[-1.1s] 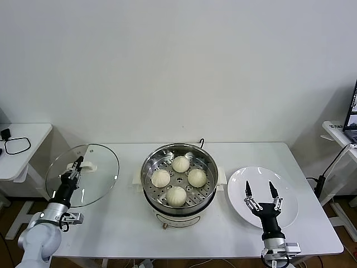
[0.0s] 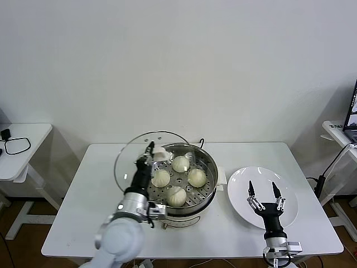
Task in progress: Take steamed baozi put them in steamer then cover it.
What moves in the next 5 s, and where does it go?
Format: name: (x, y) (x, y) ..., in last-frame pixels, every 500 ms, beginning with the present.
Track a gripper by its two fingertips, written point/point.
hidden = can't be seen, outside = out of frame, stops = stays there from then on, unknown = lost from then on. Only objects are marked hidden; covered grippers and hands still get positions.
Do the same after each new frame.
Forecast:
glass lid with white handle: (155, 164) (176, 171) (181, 174) stops
robot's left gripper: (151, 140)/(152, 143) (179, 147)/(179, 150) (183, 151)/(184, 153) (183, 149)/(183, 152) (182, 151)/(182, 153) (182, 152)/(182, 154) (181, 153)/(181, 156) (178, 150)/(179, 162) (160, 155)/(170, 172) (120, 155)/(147, 166) (98, 168)/(125, 173)
robot's right gripper: (275, 183)/(252, 182) (275, 185)/(252, 184) (274, 186)/(251, 184) (274, 186)/(251, 185) (273, 186)/(250, 185) (272, 186)/(250, 185) (272, 187)/(249, 186) (273, 186)/(250, 186) (275, 185)/(252, 185) (277, 179)/(253, 179) (276, 174)/(252, 173)

